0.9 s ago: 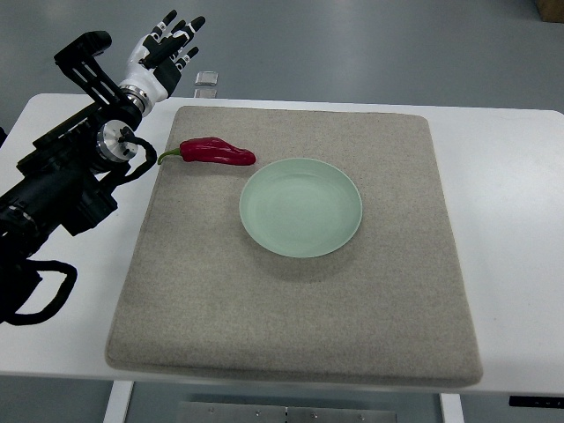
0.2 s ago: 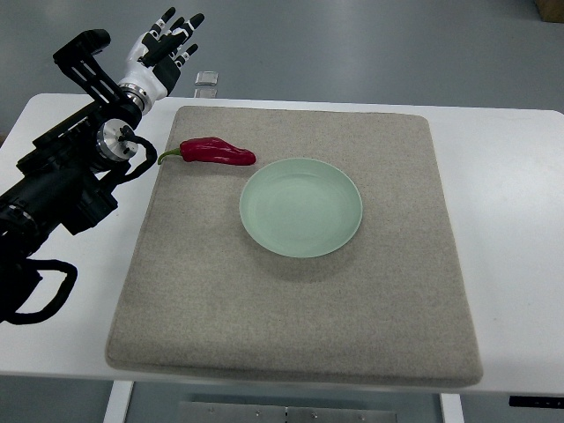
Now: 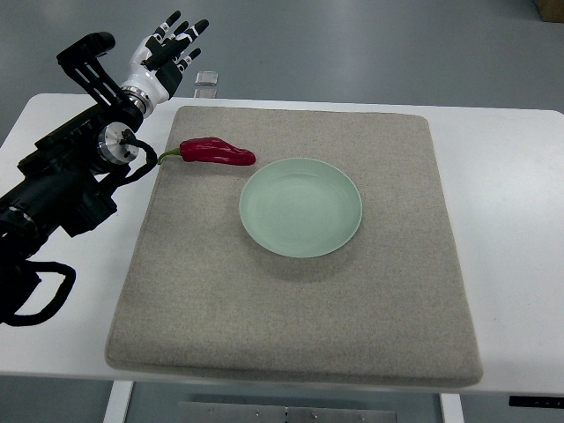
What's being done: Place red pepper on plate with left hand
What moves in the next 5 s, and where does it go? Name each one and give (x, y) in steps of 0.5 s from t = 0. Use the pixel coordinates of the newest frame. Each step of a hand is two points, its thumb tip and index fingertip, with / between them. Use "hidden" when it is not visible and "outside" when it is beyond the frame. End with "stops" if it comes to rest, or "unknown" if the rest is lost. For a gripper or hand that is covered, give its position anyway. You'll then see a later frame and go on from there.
red pepper: (212, 152) (212, 152) (212, 152) (212, 152) (212, 152) (212, 152) (212, 152) (208, 163) (217, 148) (248, 150) (297, 167)
black and white robot hand: (206, 22)/(179, 12) (241, 49)/(216, 11) (241, 119)/(245, 64) (215, 158)/(245, 105) (213, 167)/(244, 116) (211, 176)/(243, 127) (209, 185)/(242, 139) (216, 173)/(230, 158) (224, 158)/(237, 142) (255, 161)/(269, 146) (302, 180)/(320, 165)

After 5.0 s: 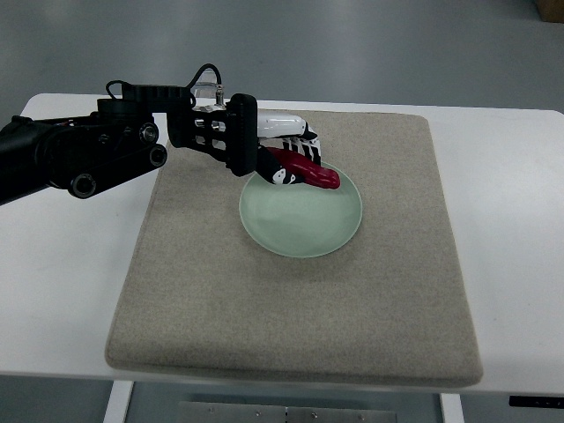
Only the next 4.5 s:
red pepper: (297, 167) (302, 181) (305, 194) (310, 194) (305, 200) stops
black and white robot hand: (302, 180)/(320, 165) (307, 194)/(325, 180) (308, 204)/(329, 188) (296, 200)/(326, 172) (264, 153)/(287, 122) (217, 120)/(232, 67) (211, 53)/(183, 3) (202, 34)/(172, 7) (198, 15)/(173, 1) (197, 17)/(171, 3)

